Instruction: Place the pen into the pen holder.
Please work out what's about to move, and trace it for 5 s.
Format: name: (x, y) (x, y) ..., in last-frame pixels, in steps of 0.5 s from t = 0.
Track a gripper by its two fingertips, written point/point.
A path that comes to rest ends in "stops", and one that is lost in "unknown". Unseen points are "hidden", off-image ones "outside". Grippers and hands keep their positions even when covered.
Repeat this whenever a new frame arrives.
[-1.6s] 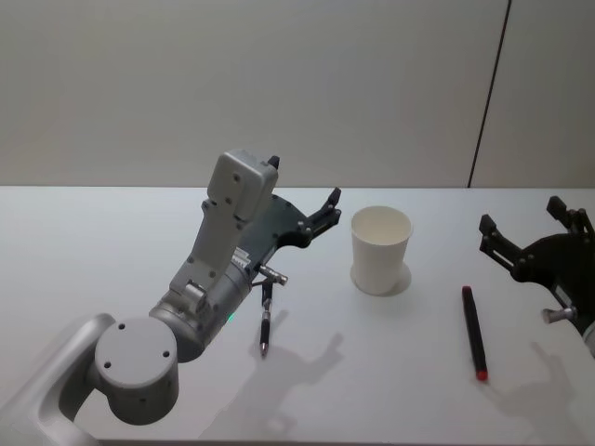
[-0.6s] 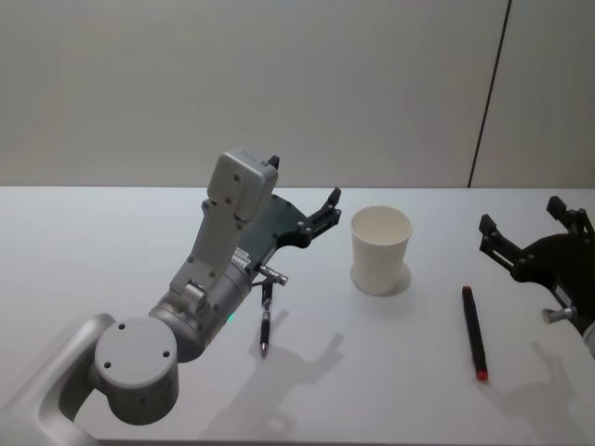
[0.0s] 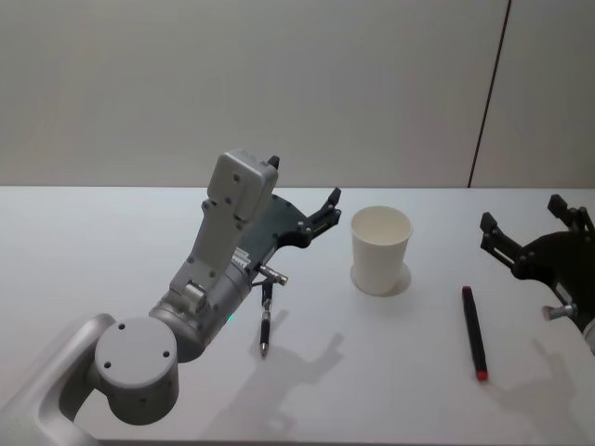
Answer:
black marker with red ends: (474, 333) (474, 333) (474, 333) (474, 333) (474, 333) (474, 333) (474, 333) (474, 333) (472, 327) (469, 322) (468, 309)
right gripper: (486, 215)/(555, 197) (491, 226)/(557, 215) (496, 237)/(559, 233) (478, 267)/(539, 266) (463, 293)/(525, 294) (457, 308)/(517, 309) (453, 313)/(509, 314) (450, 319)/(501, 319) (454, 317)/(492, 316) (458, 315)/(482, 314) (462, 305)/(476, 304)

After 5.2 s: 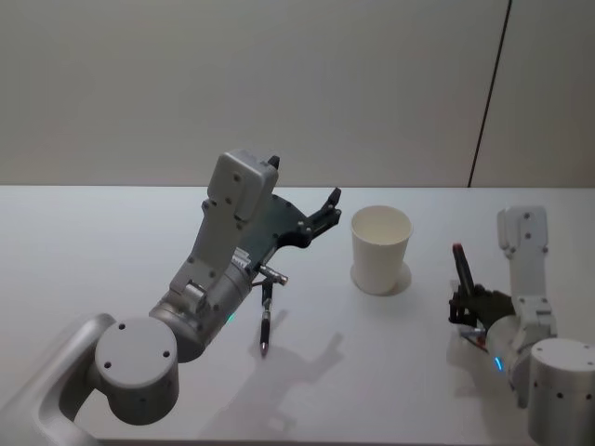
black marker with red ends: (469, 293) (470, 243) (462, 191) (430, 177) (399, 162) (387, 166) (381, 171) (376, 173) (377, 201) (386, 235) (392, 239)
right gripper: (463, 288)/(477, 286) (463, 242)/(479, 241) (456, 195)/(472, 192) (426, 183)/(442, 178) (396, 171)/(411, 164) (382, 173)/(398, 166) (374, 176)/(390, 169) (370, 178)/(385, 171) (361, 182)/(387, 168) (351, 184)/(395, 161) (357, 170)/(410, 146)

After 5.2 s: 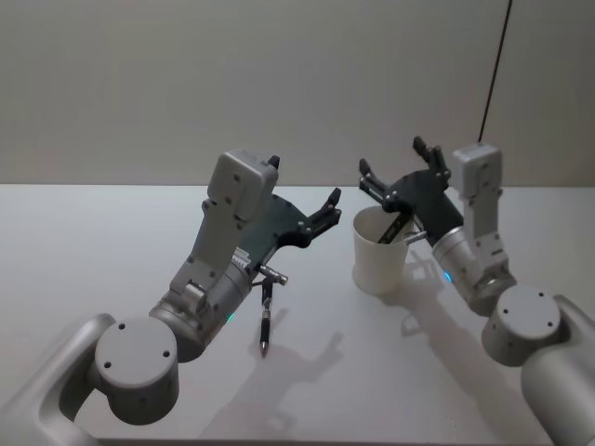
left gripper: (275, 158)/(337, 190) (275, 158)/(337, 190) (275, 158)/(337, 190) (275, 158)/(337, 190) (275, 158)/(337, 190) (274, 161)/(336, 192) (267, 179)/(327, 206) (256, 204)/(313, 224) (246, 229)/(301, 243) (241, 256)/(296, 269) (240, 280)/(295, 294)
right gripper: (363, 161)/(417, 138) (388, 138)/(447, 119) (430, 134)/(493, 122) (465, 144)/(529, 137) (499, 155)/(564, 152) (528, 164)/(593, 165) stops

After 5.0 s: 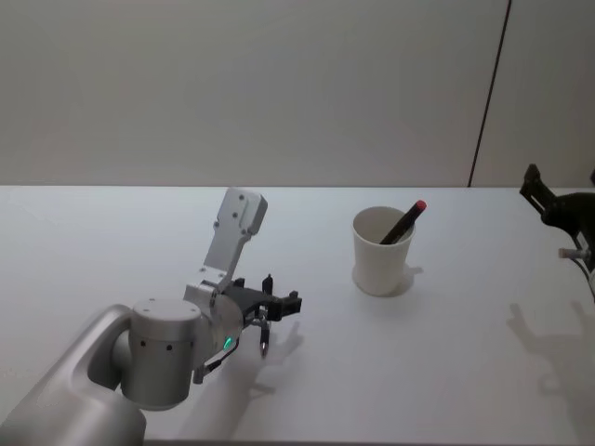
black and silver ballpoint pen: (266, 315) (266, 315) (266, 315) (266, 315) (266, 315) (266, 315) (264, 313) (262, 312) (260, 310) (255, 303) (249, 264)
left gripper: (240, 280)/(295, 294) (236, 298)/(290, 313) (234, 311)/(287, 327) (232, 309)/(283, 323) (227, 301)/(278, 313) (229, 297)/(280, 310) (238, 300)/(275, 310) (247, 303)/(269, 310) (255, 306)/(265, 309) (248, 298)/(259, 302) (243, 261)/(254, 264)

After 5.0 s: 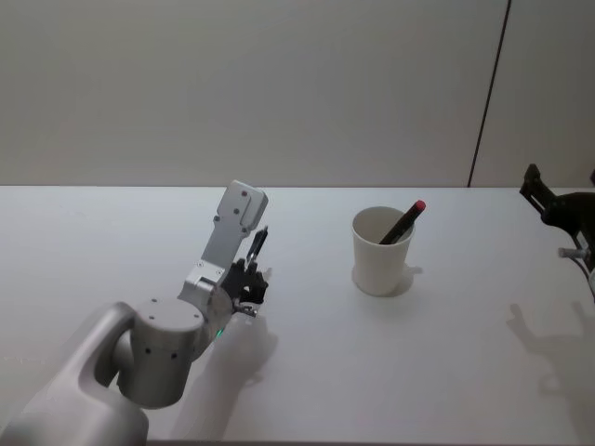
black and silver ballpoint pen: (249, 264) (253, 221) (274, 177) (313, 139) (339, 122) (361, 110) (384, 99) (390, 96) stops
left gripper: (243, 261)/(254, 264) (247, 219)/(259, 223) (267, 177)/(279, 182) (303, 139)/(315, 146) (327, 122)/(340, 131) (349, 110)/(362, 121) (370, 99)/(383, 112) (376, 96)/(389, 109) stops
right gripper: (532, 166)/(593, 168) (532, 166)/(593, 168) (532, 166)/(593, 168) (532, 166)/(593, 168) (521, 156)/(584, 156) (507, 142)/(570, 140) (493, 129)/(556, 124) (470, 113)/(530, 107) (448, 96)/(504, 90) (431, 79)/(485, 74) (416, 65)/(468, 62)

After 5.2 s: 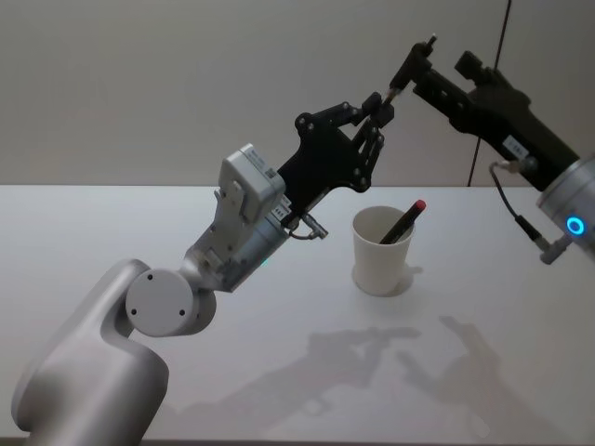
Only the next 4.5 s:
black and silver ballpoint pen: (390, 96) (390, 96) (390, 96) (390, 95) (394, 90) (400, 84) (420, 77) (454, 80) (462, 103) (451, 133)
left gripper: (377, 96)/(390, 109) (377, 96)/(390, 109) (377, 96)/(390, 109) (377, 96)/(390, 109) (369, 82)/(406, 117) (358, 73)/(415, 127) stops
right gripper: (411, 61)/(462, 59) (405, 52)/(445, 53) (412, 49)/(430, 47) (413, 47)/(429, 46) (419, 40)/(433, 38) (426, 34)/(440, 31) (446, 28)/(460, 25) (478, 33)/(492, 30) (482, 59)/(496, 55) (465, 95)/(478, 91)

